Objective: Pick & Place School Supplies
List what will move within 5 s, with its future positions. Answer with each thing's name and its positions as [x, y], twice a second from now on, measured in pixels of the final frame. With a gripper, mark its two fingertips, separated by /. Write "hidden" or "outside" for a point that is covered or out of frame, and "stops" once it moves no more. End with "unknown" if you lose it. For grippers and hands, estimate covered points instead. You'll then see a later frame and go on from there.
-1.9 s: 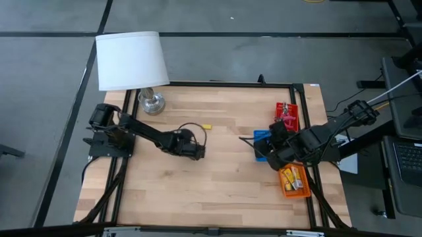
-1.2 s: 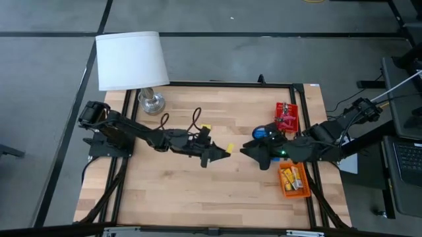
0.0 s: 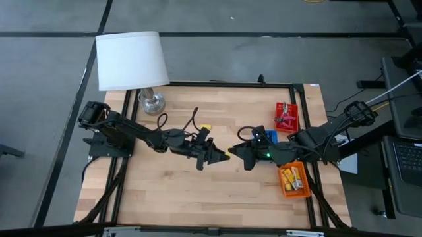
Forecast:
small yellow eraser: [229, 151] [233, 143] hidden hidden hidden hidden hidden hidden hidden hidden hidden
small yellow eraser: [206, 126] [206, 126] [206, 126] [206, 126] [206, 126] [207, 127] [208, 127] hidden hidden [231, 144] [235, 143]
robot's left gripper: [230, 156]/[230, 156] [221, 176]/[221, 180] [206, 152]/[209, 153] [207, 134]/[209, 138] [201, 126]/[201, 137] [202, 125]/[200, 133] [206, 125]/[206, 130] [207, 126]/[206, 131] [211, 133]/[211, 135] [230, 139]/[230, 142] [234, 141]/[234, 144]
robot's right gripper: [229, 149]/[229, 149] [233, 140]/[234, 139] [271, 141]/[272, 141] [269, 150]/[270, 150] [268, 149]/[270, 149] [260, 145]/[265, 145] [257, 141]/[262, 140] [258, 142]/[262, 142] [250, 144]/[254, 144] [240, 144]/[243, 145] [236, 145]/[241, 146]

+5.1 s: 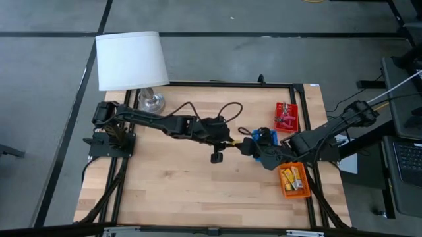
small yellow eraser: [235, 143] [235, 142] hidden hidden hidden [270, 155] stops
robot's left gripper: [234, 142]/[234, 145] [234, 142]/[235, 145] [213, 139]/[213, 149] [198, 149]/[198, 153] [198, 146]/[198, 151] [185, 137]/[185, 142] [184, 135]/[184, 138] [180, 135]/[180, 137] [171, 132]/[171, 133] stops
robot's right gripper: [235, 145]/[240, 146] [236, 143]/[237, 143] [248, 140]/[249, 140] [268, 149]/[269, 149] [272, 145]/[275, 146] [262, 137]/[267, 139] [262, 136]/[266, 137] [263, 137]/[267, 137] [264, 137]/[268, 137] [269, 142]/[272, 137] [269, 135]/[272, 127]

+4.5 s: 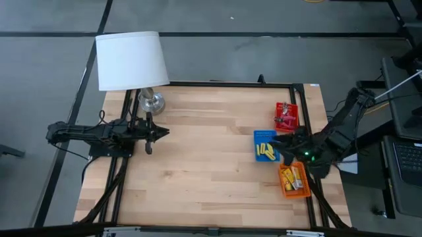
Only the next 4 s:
robot's right gripper: [269, 142]/[272, 137] [269, 135]/[272, 127] [262, 148]/[260, 143] [272, 157]/[269, 152] [268, 149]/[266, 144] stops

